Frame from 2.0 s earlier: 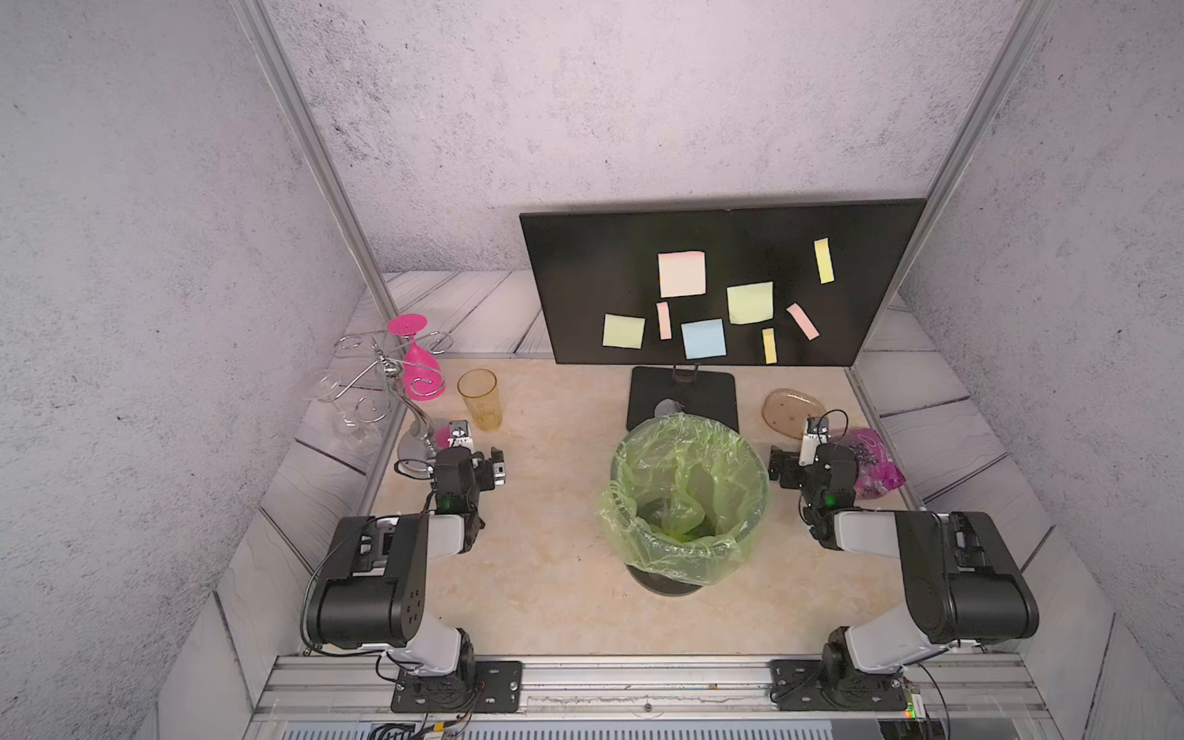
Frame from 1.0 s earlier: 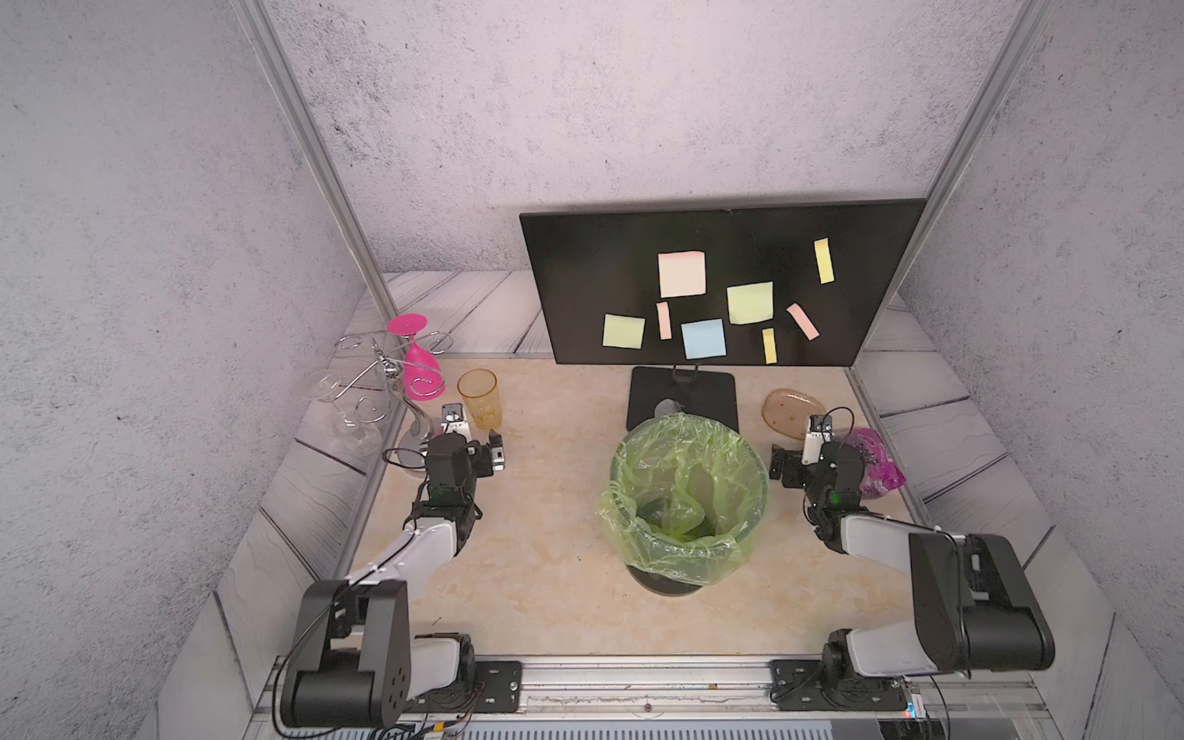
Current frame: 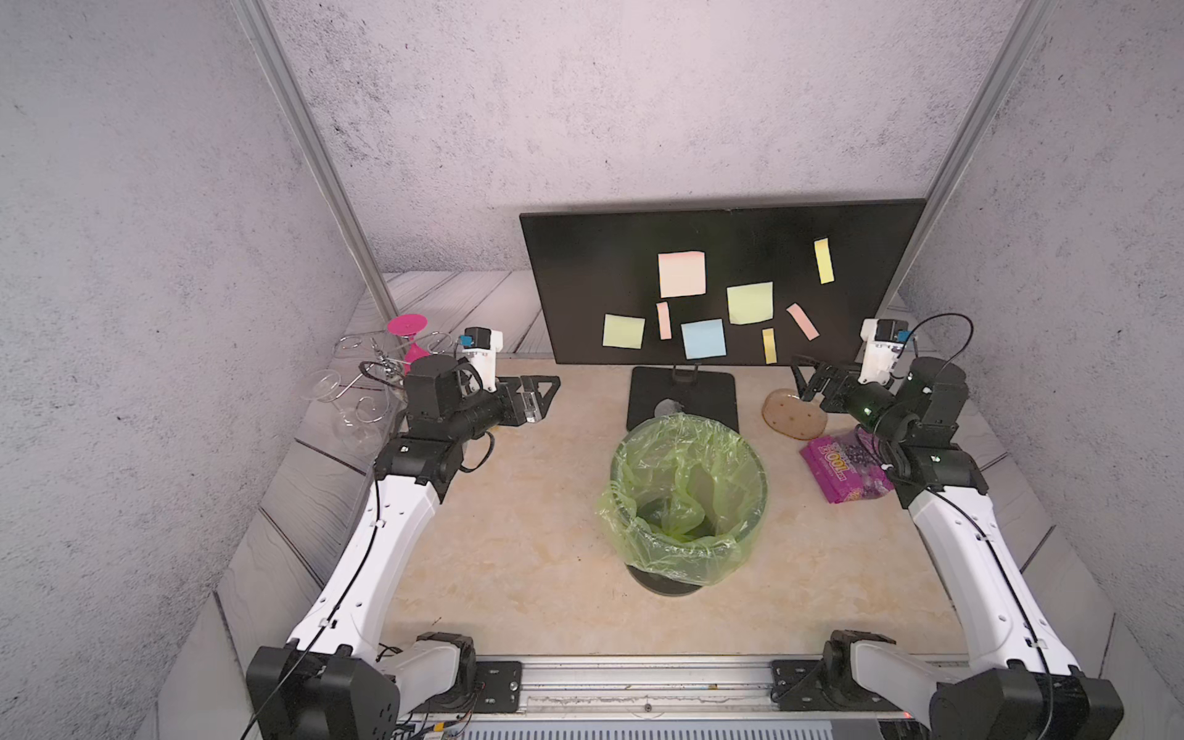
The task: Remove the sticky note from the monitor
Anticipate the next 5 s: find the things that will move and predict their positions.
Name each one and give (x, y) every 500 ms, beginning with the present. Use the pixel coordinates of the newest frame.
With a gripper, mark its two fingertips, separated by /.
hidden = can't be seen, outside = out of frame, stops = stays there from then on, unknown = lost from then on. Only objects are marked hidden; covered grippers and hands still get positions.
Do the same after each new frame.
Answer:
long yellow sticky strip: (823, 261) (823, 261) (823, 261) (823, 261) (824, 262) (826, 266) (756, 333) (708, 437) hidden hidden hidden
robot's left gripper: (520, 381)/(558, 381) (529, 337)/(566, 342) (533, 333)/(569, 338) (533, 331)/(570, 336) (533, 332)/(570, 338) (534, 335)/(570, 341) (534, 333)/(571, 340) (535, 339)/(572, 344) (536, 343)/(572, 348) stops
robot's right gripper: (792, 358)/(834, 363) (830, 288)/(858, 306) (834, 273)/(844, 293) (824, 267)/(829, 282) (816, 266)/(819, 275) (819, 275)/(819, 275) (768, 330)/(768, 330) (716, 446)/(717, 445) (727, 429)/(752, 410) (807, 354)/(832, 366) (806, 333)/(822, 347)

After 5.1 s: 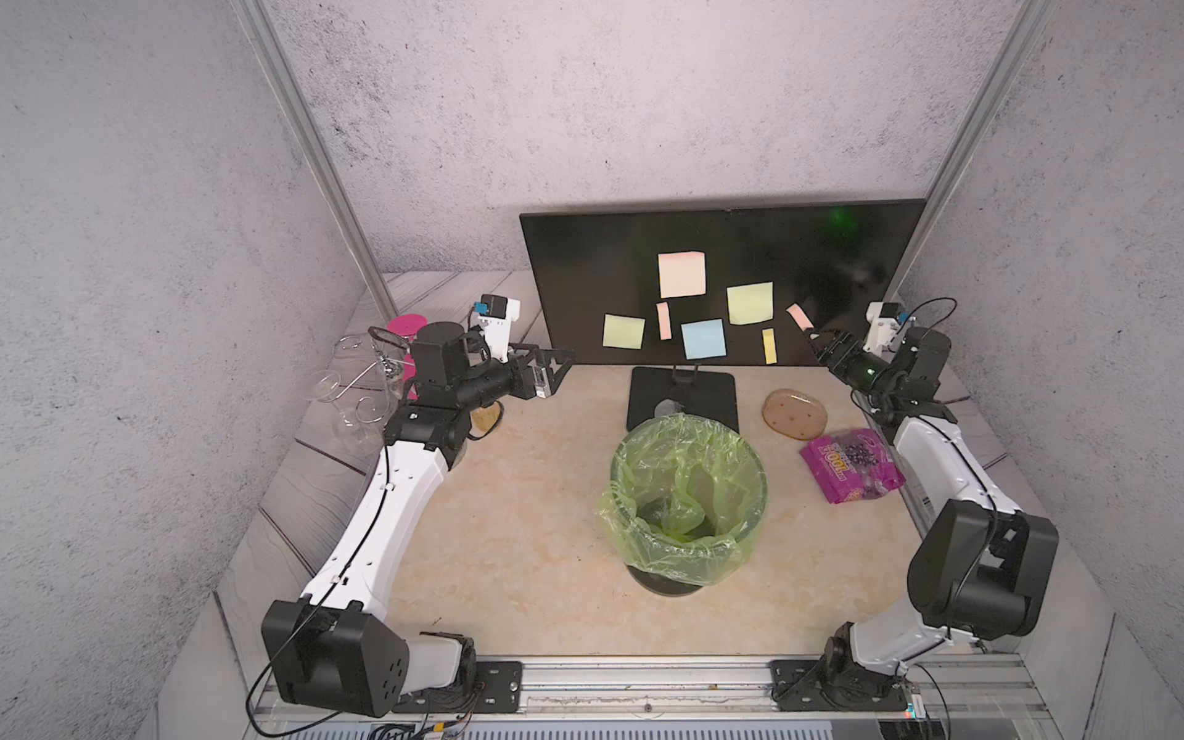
pink sticky strip: (803, 322) (803, 322) (798, 323) (760, 345) (684, 430) (692, 480) (699, 529) stops
robot's right gripper: (805, 331)/(819, 344) (806, 324)/(811, 329) (805, 328)/(805, 328) (759, 349)/(760, 349) (685, 441)/(688, 434) (715, 402)/(741, 378) (770, 325)/(793, 336) (761, 307)/(774, 323) (744, 310)/(756, 327) (738, 310)/(748, 327) (739, 304)/(747, 318)

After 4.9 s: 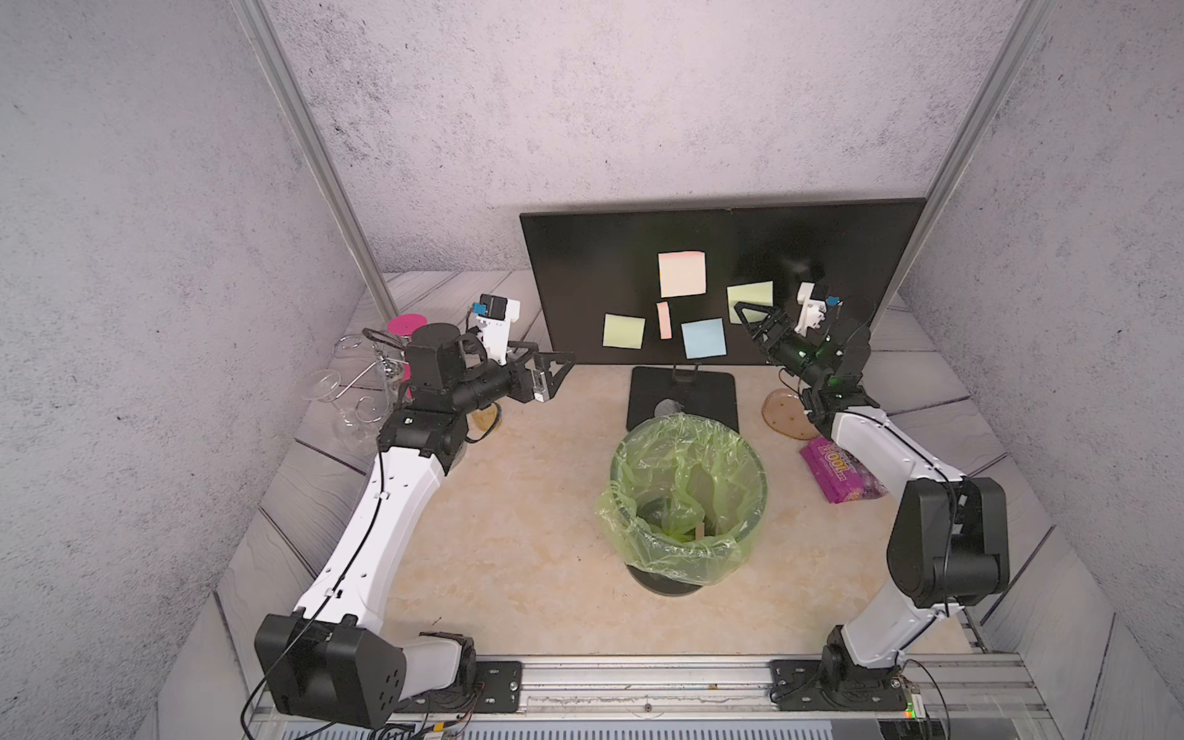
green square sticky note: (749, 303) (751, 305) (752, 305) (749, 334) (720, 443) (697, 529) stops
robot's right gripper: (738, 304)/(747, 319) (742, 306)/(749, 316) (749, 311)/(749, 312) (740, 339)/(740, 339) (708, 452)/(718, 435) (782, 376)/(814, 377) (780, 361)/(797, 376) (772, 355)/(782, 368) (767, 352)/(772, 360) (768, 350)/(769, 352) (769, 351)/(769, 351)

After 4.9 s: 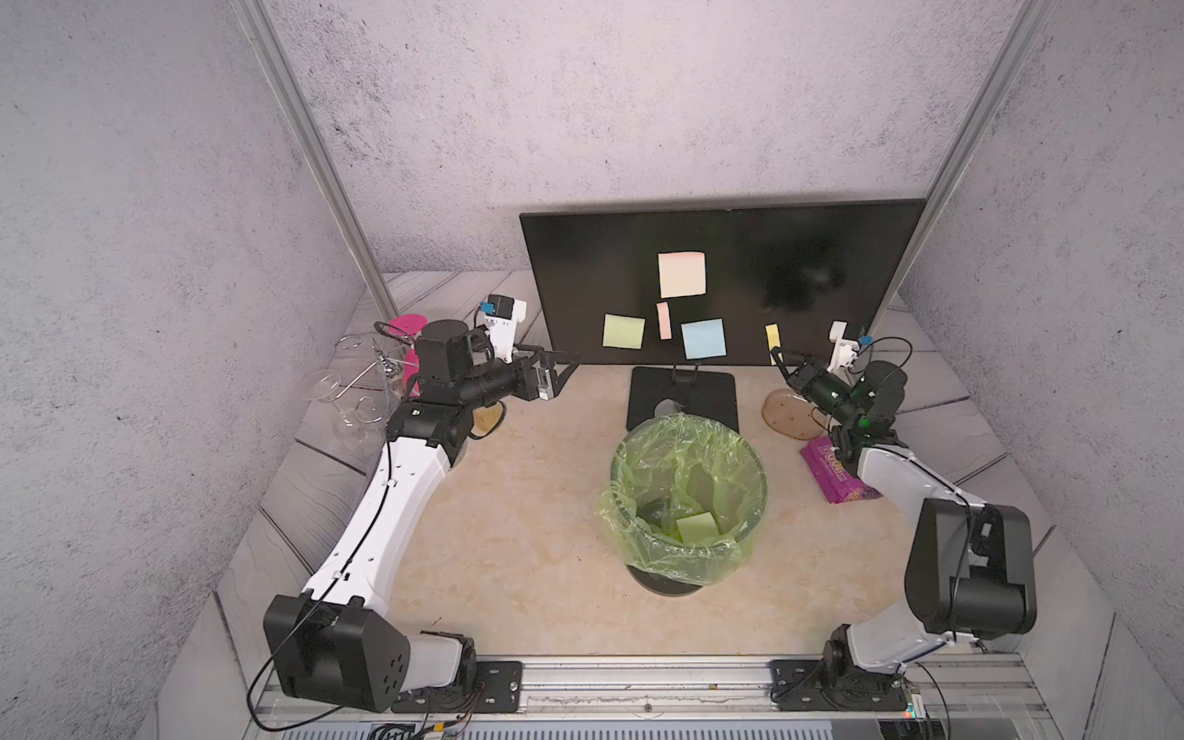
yellow sticky strip: (773, 342) (697, 390) (649, 514) stops
blue square sticky note: (703, 339) (703, 339) (703, 339) (703, 339) (703, 339) (703, 339) (713, 340) (713, 368) (696, 436) (678, 504) (672, 531)
robot's left gripper: (544, 351)/(579, 359) (545, 350)/(580, 355) (546, 351)/(581, 356) (546, 351)/(581, 356) (547, 351)/(582, 357) (548, 351)/(583, 357) (549, 348)/(583, 354) (562, 343)/(594, 345) (589, 334)/(622, 333) (619, 322)/(645, 318) (650, 308)/(672, 301)
robot's right gripper: (771, 350)/(771, 350) (705, 398)/(706, 398) (690, 442)/(705, 423) (728, 359)/(747, 365) (715, 352)/(731, 362) (708, 343)/(717, 349) (715, 347)/(716, 347) (724, 366)/(725, 366) (687, 463)/(693, 453) (688, 440)/(715, 414) (722, 404)/(760, 392)

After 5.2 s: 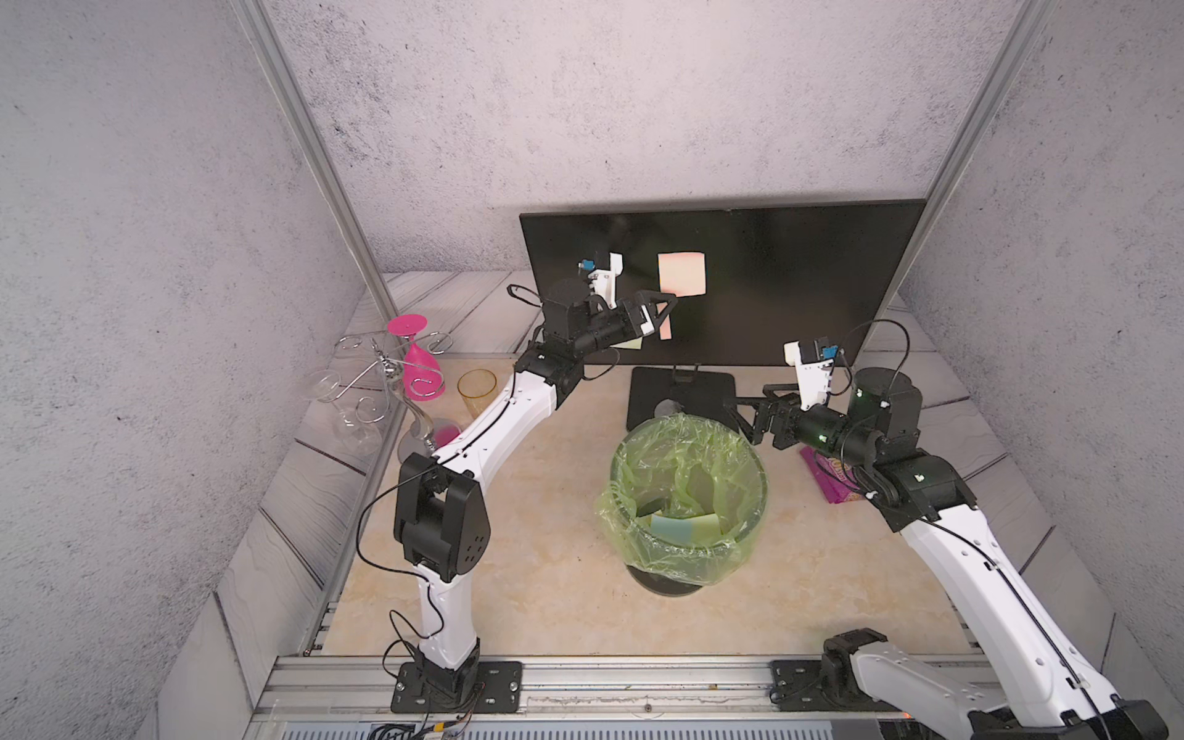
pink square sticky note: (683, 274) (683, 274) (683, 274) (680, 276) (673, 299) (679, 369) (680, 441) (681, 512) (681, 540) stops
robot's left gripper: (654, 305)/(675, 297) (666, 301)/(681, 294) (670, 292)/(679, 288) (674, 286)/(675, 286) (664, 304)/(664, 304) (668, 396)/(669, 396) (659, 437)/(672, 445) (644, 362)/(667, 366) (650, 342)/(672, 338) (658, 333)/(675, 327) (667, 328)/(677, 324)
robot's right gripper: (726, 400)/(764, 390) (728, 403)/(764, 391) (728, 402)/(764, 389) (729, 401)/(765, 389) (732, 402)/(768, 389) (742, 400)/(783, 388) stops

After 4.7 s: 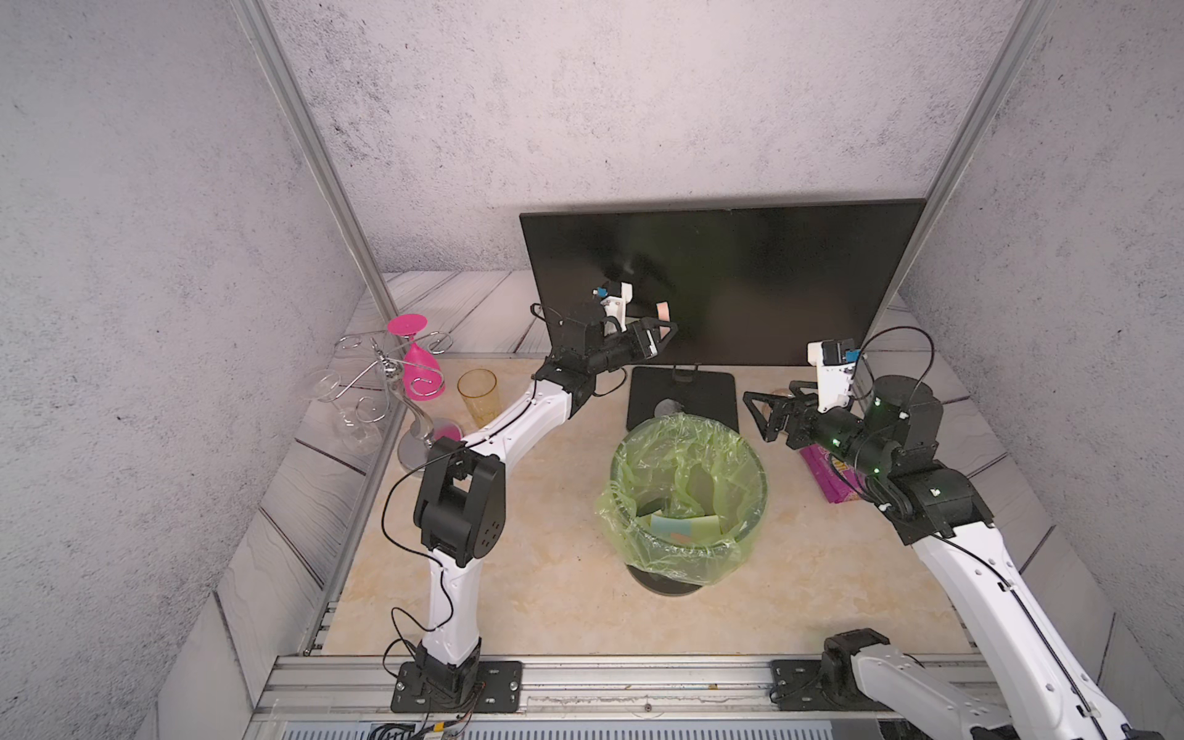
pink sticky strip: (664, 320) (664, 320) (664, 320) (666, 325) (672, 356) (681, 438) hidden hidden hidden hidden hidden
robot's left gripper: (661, 332)/(675, 326) (670, 327)/(676, 324) (672, 327)/(672, 327) (664, 335)/(664, 335) (676, 372)/(676, 373) (663, 447)/(674, 457) (618, 374)/(643, 387) (580, 355)/(604, 355) (586, 349)/(610, 348) (595, 345)/(614, 346) (605, 338)/(616, 339)

